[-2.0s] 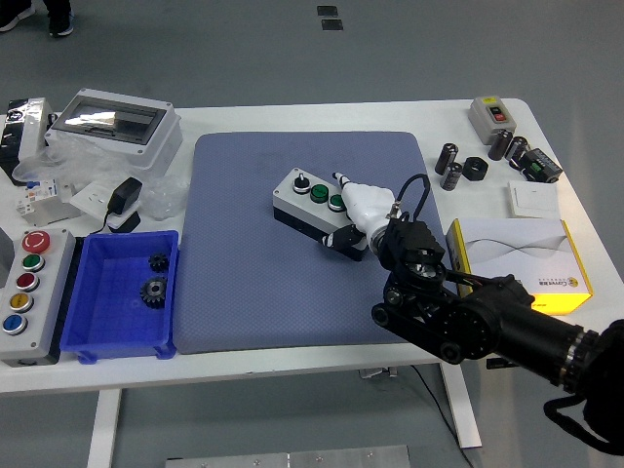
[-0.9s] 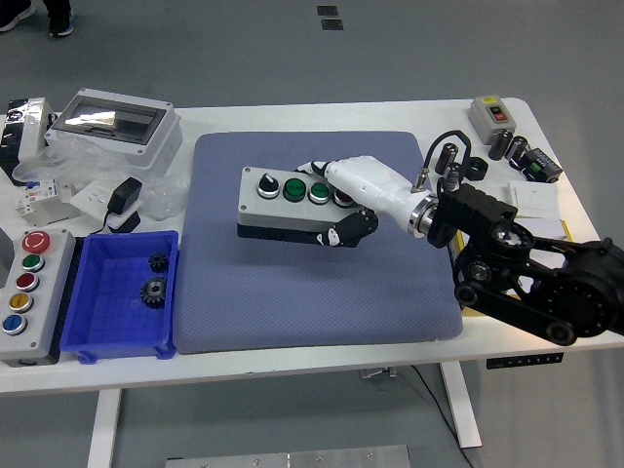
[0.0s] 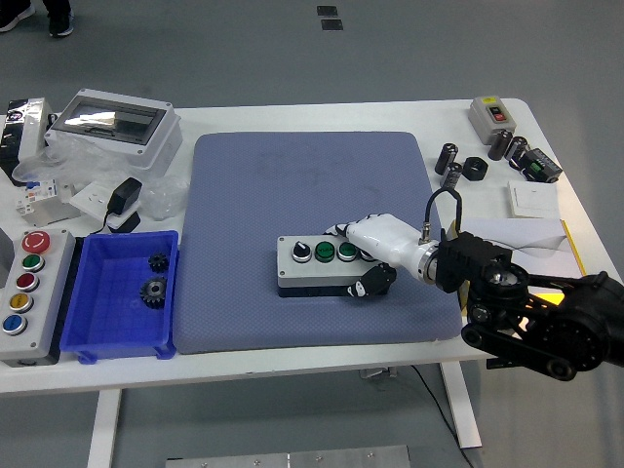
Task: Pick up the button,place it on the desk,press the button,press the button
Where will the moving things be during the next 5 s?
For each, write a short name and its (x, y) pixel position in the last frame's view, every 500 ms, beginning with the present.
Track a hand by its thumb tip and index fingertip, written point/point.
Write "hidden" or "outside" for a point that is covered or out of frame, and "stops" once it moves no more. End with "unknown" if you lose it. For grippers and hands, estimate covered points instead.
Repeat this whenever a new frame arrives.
white and black robot hand: (348, 292)/(324, 234) (343, 283)/(321, 225) (342, 265)/(321, 219) (384, 218)/(360, 174) (406, 245)/(376, 212) (402, 244)/(378, 236) (390, 242)/(370, 239) (384, 240)/(363, 235) (392, 177)/(368, 166) (401, 164)/(400, 118) (436, 169)/(442, 133)

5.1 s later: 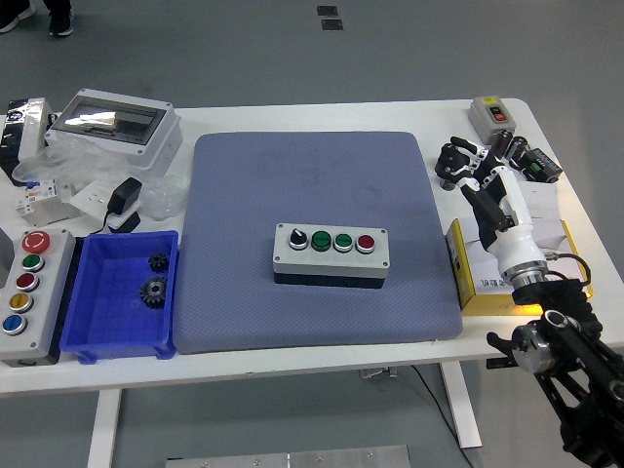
grey four-button control box: (331, 255) (331, 255) (331, 255) (331, 255) (331, 255) (331, 255) (331, 255) (331, 255) (331, 255) (325, 228) (322, 210)
white and black robot hand: (445, 171)/(451, 139) (507, 136)/(471, 136) (518, 137)/(479, 137) (523, 137)/(484, 137) (518, 137)/(480, 136) (512, 141)/(477, 142) (530, 135)/(494, 135) (537, 132)/(504, 131) (535, 131)/(506, 129) (526, 129)/(502, 127) (448, 116)/(445, 112)
human hand on the left: outside outside outside outside outside outside outside outside (281, 163)/(262, 179) (334, 200)/(307, 220) (204, 64)/(190, 79)

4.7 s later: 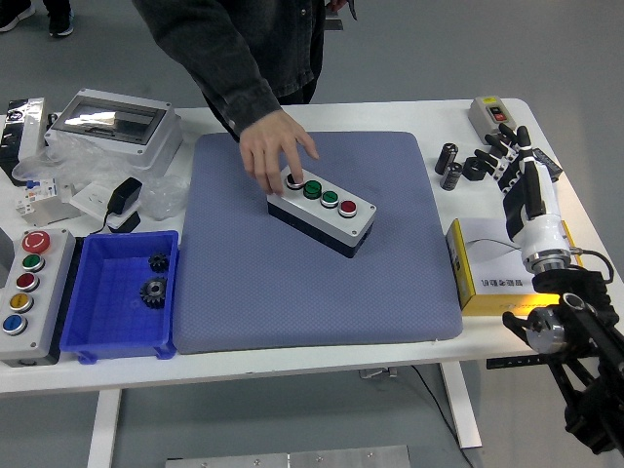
grey four-button control box: (322, 210) (322, 210) (322, 210) (322, 210) (322, 210) (322, 210) (322, 209) (323, 209) (319, 209) (314, 206) (340, 246)
white and black robot hand: (522, 127)/(500, 126) (399, 108)/(409, 102) (378, 166)/(394, 127) (352, 214)/(374, 149) (317, 223)/(339, 164) (312, 232)/(328, 173) (306, 234)/(328, 175) (318, 236)/(331, 174) (320, 238)/(325, 177) (325, 237)/(315, 173) (358, 272)/(332, 211)
human hand on the left: (317, 158)/(298, 181) (129, 2)/(118, 11) outside outside outside outside outside outside outside outside outside
human hand on the right: (330, 7)/(332, 12) (316, 7)/(321, 13) outside outside outside outside outside outside outside outside outside

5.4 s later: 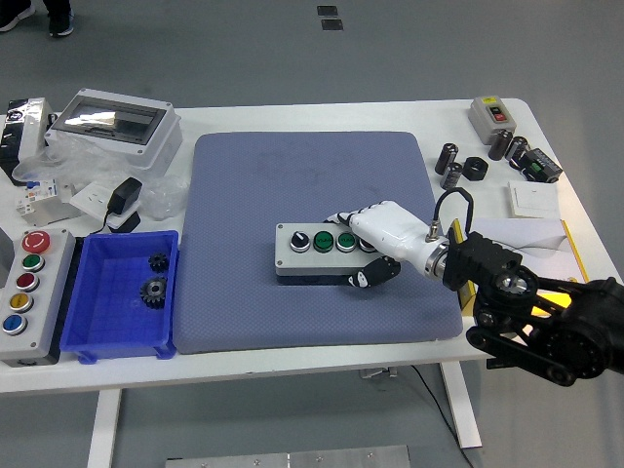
grey four-button control box: (332, 254) (332, 266) (330, 260) stops
white and black robot hand: (349, 280)/(325, 220) (350, 290)/(327, 234) (340, 280)/(327, 224) (342, 270)/(327, 221) (347, 275)/(327, 225) (352, 271)/(329, 224) (379, 242)/(355, 196) (409, 238)/(384, 198) (416, 253)/(390, 226) (401, 257)/(377, 238) (393, 260)/(370, 242)

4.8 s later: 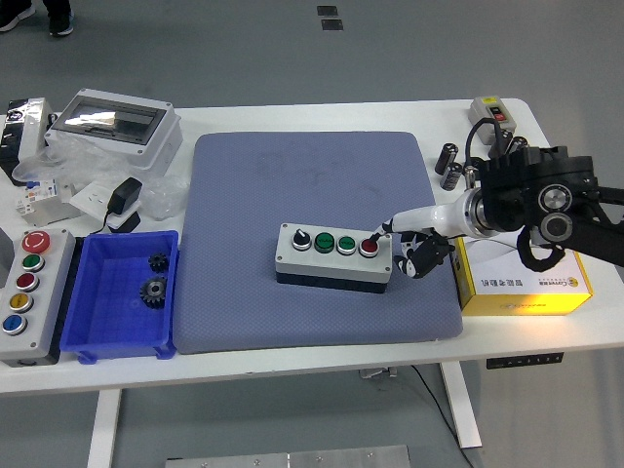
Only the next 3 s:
white and black robot hand: (394, 258)/(371, 241) (391, 263)/(369, 244) (398, 198)/(375, 177) (396, 163)/(388, 126) (426, 179)/(437, 131) (458, 163)/(455, 134) (498, 127)/(472, 122)

